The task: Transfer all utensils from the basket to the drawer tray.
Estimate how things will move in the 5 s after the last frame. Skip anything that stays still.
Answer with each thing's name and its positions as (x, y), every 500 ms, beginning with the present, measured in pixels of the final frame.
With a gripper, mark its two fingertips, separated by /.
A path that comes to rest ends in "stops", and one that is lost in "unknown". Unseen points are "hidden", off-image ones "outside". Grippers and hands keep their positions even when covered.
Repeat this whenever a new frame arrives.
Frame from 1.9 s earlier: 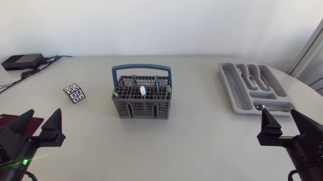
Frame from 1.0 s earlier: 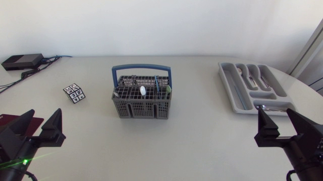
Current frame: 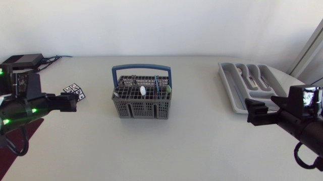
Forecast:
metal spoon: (119, 101) (119, 101) (119, 101) (119, 101) (119, 101) (123, 99) (132, 94) (140, 89) (163, 96) (184, 104) (188, 103)
robot's left gripper: (57, 95)/(77, 95) (79, 90)/(97, 104) (103, 76)/(110, 99) (117, 86)/(116, 105) (119, 82)/(115, 100) (119, 79)/(115, 97) (110, 61)/(106, 82) (111, 47)/(115, 74) (149, 82)/(149, 82) (174, 93)/(174, 94) (177, 93)/(177, 93)
robot's right gripper: (244, 100)/(272, 99) (230, 104)/(255, 98) (213, 120)/(232, 106) (210, 123)/(228, 108) (210, 123)/(228, 109) (210, 123)/(228, 108) (211, 121)/(230, 105) (214, 119)/(234, 103) (199, 123)/(216, 101) (181, 114)/(194, 96) (184, 106)/(187, 101)

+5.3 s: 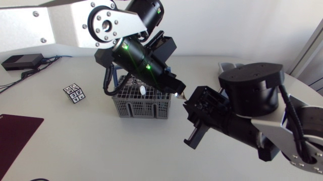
metal spoon: (188, 103) (188, 103) (183, 106) (183, 106) (183, 102) (186, 100) (185, 103) (204, 102) (241, 104) (268, 102) (272, 107)
robot's left gripper: (177, 92)/(177, 92) (177, 91)/(177, 91) (177, 88)/(177, 88) (177, 88)/(177, 88) (178, 85)/(179, 85) (179, 84)/(180, 84) (179, 85)/(179, 85) (167, 32)/(167, 32) (148, 57)/(161, 69) (145, 70)/(158, 83) (145, 71)/(157, 84)
robot's right gripper: (184, 106)/(186, 104) (186, 107)/(186, 107) (189, 107)/(189, 107) (183, 120)/(194, 105) (178, 111)/(187, 101) (182, 105)/(184, 103) (183, 105)/(183, 105) (193, 111)/(193, 111) (236, 110)/(236, 110) (264, 108)/(264, 108) (273, 105)/(273, 104)

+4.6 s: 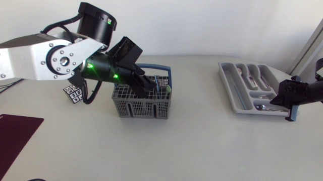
metal spoon: (273, 102) (272, 108) stops
blue straw: (158, 92) (158, 92) (158, 92) (158, 92) (158, 92) (158, 92) (159, 92) (157, 83) (157, 68) (170, 85) (182, 89)
robot's left gripper: (145, 72)/(158, 85) (145, 73)/(158, 85) (144, 73)/(157, 84) (147, 77)/(161, 85) (150, 78)/(164, 86) (151, 74)/(165, 81) (154, 76)/(168, 84) (150, 63)/(166, 71) (147, 45)/(166, 52) (164, 62)/(179, 64) (175, 66)/(175, 66)
robot's right gripper: (269, 105)/(269, 105) (272, 107)/(272, 106) (273, 100)/(276, 91) (250, 92)/(258, 82) (231, 104)/(238, 93) (227, 106)/(234, 95) (224, 110)/(231, 98) (222, 110)/(229, 98) (212, 105)/(220, 91) (183, 103)/(190, 89) (172, 102)/(176, 94)

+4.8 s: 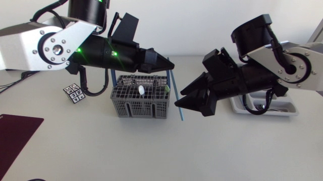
blue straw: (176, 89) (191, 89) (207, 88) (223, 88) (237, 84) (240, 92) (239, 97) stops
white plastic spoon: (142, 96) (142, 96) (142, 96) (142, 96) (142, 96) (142, 96) (142, 96) (142, 96) (142, 94) (141, 86) (134, 74)
robot's left gripper: (174, 66)/(175, 66) (175, 66)/(175, 66) (167, 50)/(177, 49) (134, 53)/(146, 53) (129, 74)/(140, 79) (128, 82)/(138, 87) (135, 86)/(144, 92) (139, 86)/(148, 92) (140, 88)/(150, 93) (136, 79)/(146, 83) (126, 66)/(137, 71)
robot's right gripper: (174, 106)/(181, 94) (172, 98)/(173, 97) (177, 103)/(177, 102) (219, 95)/(219, 95) (234, 86)/(235, 86) (237, 92)/(238, 92) (230, 89)/(244, 89) (222, 86)/(239, 83) (221, 87)/(238, 83) (219, 85)/(237, 80) (212, 83)/(229, 74)

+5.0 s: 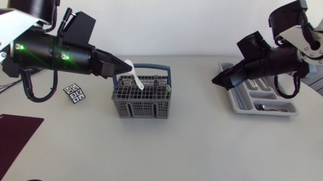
white plastic spoon: (134, 74) (152, 92) (170, 110) (185, 122) (194, 123) (229, 109) (264, 98) (273, 103) (271, 107) stops
robot's left gripper: (126, 66)/(137, 71) (159, 92)/(159, 92) (176, 114)/(177, 115) (178, 117)/(179, 118) (177, 110)/(180, 119) (165, 82)/(171, 86) (162, 82)/(167, 87) (157, 87)/(163, 92) (156, 87)/(162, 92) (150, 90)/(156, 95) (141, 92)/(151, 103)
robot's right gripper: (212, 83)/(229, 74) (189, 115)/(198, 92) (179, 136)/(182, 111) (179, 128)/(179, 122) (181, 131)/(181, 131) (225, 110)/(226, 110) (265, 98)/(265, 97) (274, 100)/(274, 100) (272, 108)/(283, 97) (237, 103)/(251, 89) (191, 97)/(202, 85)

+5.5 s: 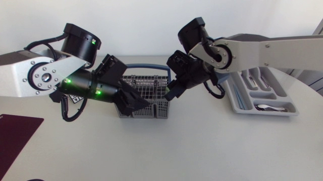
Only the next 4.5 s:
light green utensil: (167, 94) hidden hidden hidden hidden hidden hidden hidden hidden (168, 76)
robot's right gripper: (171, 92)/(177, 86) (168, 94)/(172, 91) (168, 93)/(174, 89) (167, 86)/(173, 82) (167, 88)/(171, 85) (166, 90)/(169, 87) (167, 89)/(167, 89) (169, 82)/(169, 82) (167, 78)/(168, 78) (170, 68)/(171, 68)

